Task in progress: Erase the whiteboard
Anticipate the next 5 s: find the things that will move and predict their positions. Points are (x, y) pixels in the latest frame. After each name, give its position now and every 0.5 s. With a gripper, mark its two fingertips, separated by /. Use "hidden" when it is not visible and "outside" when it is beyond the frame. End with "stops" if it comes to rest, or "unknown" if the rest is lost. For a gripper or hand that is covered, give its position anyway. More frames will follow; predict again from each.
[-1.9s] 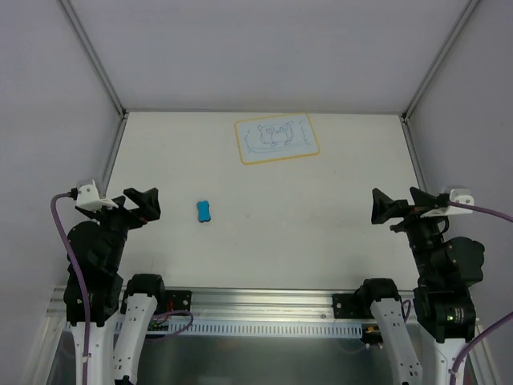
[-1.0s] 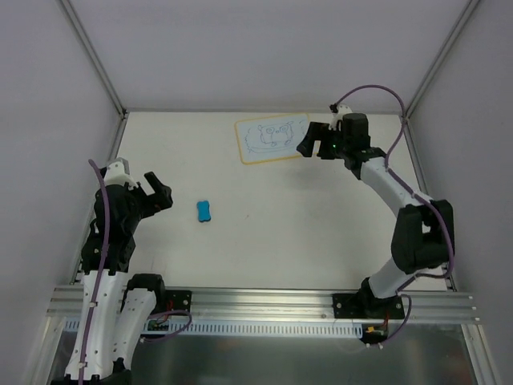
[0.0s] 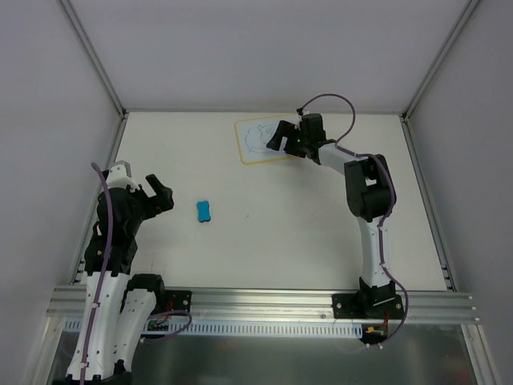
yellow-framed whiteboard: (277, 139) (279, 159) (282, 193) (286, 221) (286, 223) (283, 222) (268, 221) (264, 221) stops
robot's left gripper: (141, 198)/(169, 188) (141, 198)/(169, 188) (141, 197)/(169, 188) (148, 198)/(176, 190) (156, 200)/(183, 193) (176, 206)/(202, 201) (180, 212)/(206, 205) (182, 214)/(208, 207) (189, 214)/(208, 208) (194, 213)/(211, 208) (203, 210)/(209, 209)
robot's right gripper: (268, 146)/(286, 151) (266, 163)/(286, 168) (263, 208)/(285, 209) (266, 250)/(289, 247) (317, 203)/(340, 211) (315, 215)/(332, 223) (308, 223)/(315, 226) (307, 226)/(310, 227) stops

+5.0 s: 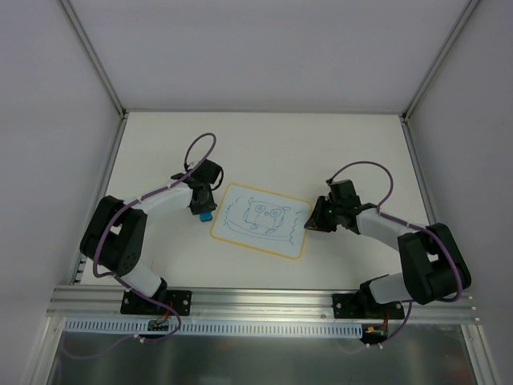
blue bone-shaped eraser: (205, 210) (232, 198) (246, 197) (272, 209) (245, 205) (228, 204) (259, 217) (234, 209) (223, 208) (218, 211) (226, 223)
robot's left gripper: (203, 210)/(209, 209) (231, 197)/(236, 197) (239, 195)/(244, 196) (271, 209)/(276, 211) (244, 205)/(249, 206) (224, 204)/(229, 204) (257, 216)/(262, 217) (238, 213)/(243, 213) (220, 208)/(225, 207) (214, 213)/(220, 212) (241, 228)/(247, 229)

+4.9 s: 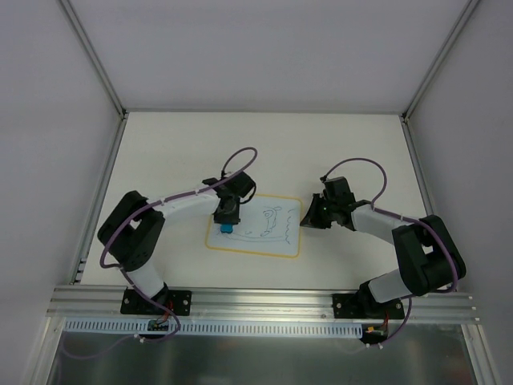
blue bone-shaped eraser: (228, 222) (221, 224) (214, 226) (241, 229) (270, 239) (259, 234) (257, 237) (252, 227) (259, 214) (262, 221) (265, 217)
robot's left gripper: (226, 224)/(232, 224) (250, 234)/(256, 235) (210, 229)/(216, 228) (227, 227)/(232, 227) (270, 240)/(276, 242) (242, 217)/(248, 218) (257, 243)/(263, 245) (251, 229)/(257, 230) (250, 204)/(255, 206) (267, 228)/(272, 230) (244, 211)/(250, 212)

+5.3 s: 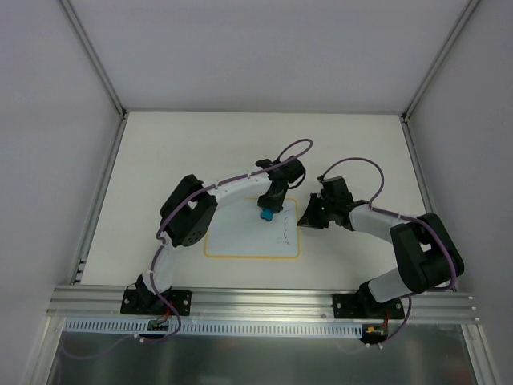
blue bone-shaped eraser: (270, 210) (275, 223) (258, 232) (279, 247) (281, 238) (282, 209) (283, 216) (281, 232) (280, 241) (277, 235) (275, 233)
robot's left gripper: (267, 210)/(272, 212) (273, 224)/(278, 226) (250, 226)/(256, 228) (279, 252)/(284, 255) (275, 234)/(280, 236) (281, 207)/(286, 209) (283, 217)/(288, 219) (280, 238)/(285, 240) (278, 238)/(283, 240) (257, 213)/(285, 218) (203, 232)/(230, 231)
robot's right gripper: (299, 223)/(299, 223) (299, 223)/(299, 223) (299, 223)/(299, 223) (300, 223)/(300, 223) (300, 223)/(300, 223) (300, 223)/(300, 223) (300, 223)/(300, 223) (300, 223)/(300, 223) (301, 223)/(301, 223) (307, 224)/(321, 226) (276, 227)/(298, 225)

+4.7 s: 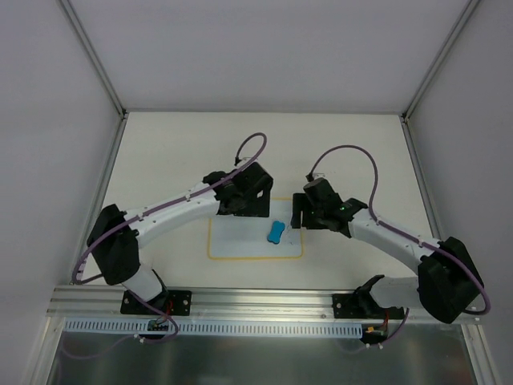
yellow-framed whiteboard: (256, 229) (256, 229) (258, 227) (266, 222) (275, 218) (279, 217) stops
blue bone-shaped eraser: (276, 233) (275, 233) (278, 230) (289, 223) (304, 208) (313, 199) (315, 211) (313, 228) (318, 223) (323, 213) (319, 221)
robot's left gripper: (235, 211)/(263, 213) (202, 234)/(228, 233) (210, 235)/(233, 234) (221, 229)/(231, 228) (232, 224)/(234, 224) (234, 223)/(235, 222) stops
robot's right gripper: (293, 222)/(312, 223) (270, 229)/(291, 228) (273, 232)/(283, 232) (287, 221)/(294, 222) (298, 205)/(305, 206) (313, 197)/(320, 198) (309, 208)/(316, 209) (308, 232)/(315, 232) (312, 229)/(319, 229) (322, 209)/(329, 210) (312, 225)/(319, 225)

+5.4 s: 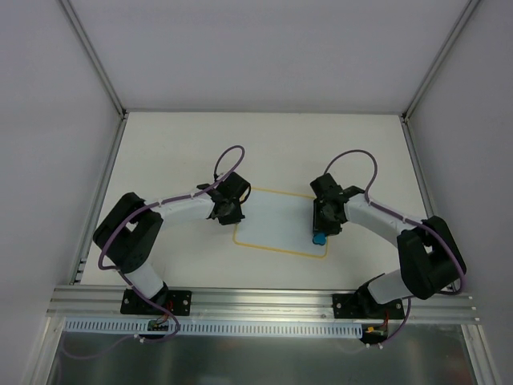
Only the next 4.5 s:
blue bone-shaped eraser: (320, 234) (315, 238) (312, 236) (325, 222) (329, 201) (366, 200) stops
robot's left gripper: (236, 221)/(236, 221) (236, 221)/(236, 221) (236, 221)/(236, 221) (236, 221)/(236, 221) (235, 222)/(236, 222) (231, 224)/(233, 224) (223, 217)/(244, 214) (199, 179)/(229, 176) (125, 176)/(160, 173) (110, 189)/(146, 185)
robot's right gripper: (317, 234)/(324, 234) (309, 239)/(316, 239) (308, 236)/(315, 237) (321, 221)/(328, 222) (321, 198)/(327, 200) (368, 199)/(374, 202) (359, 197)/(381, 209) (396, 162)/(426, 176) (403, 181)/(443, 189) (401, 190)/(441, 196)

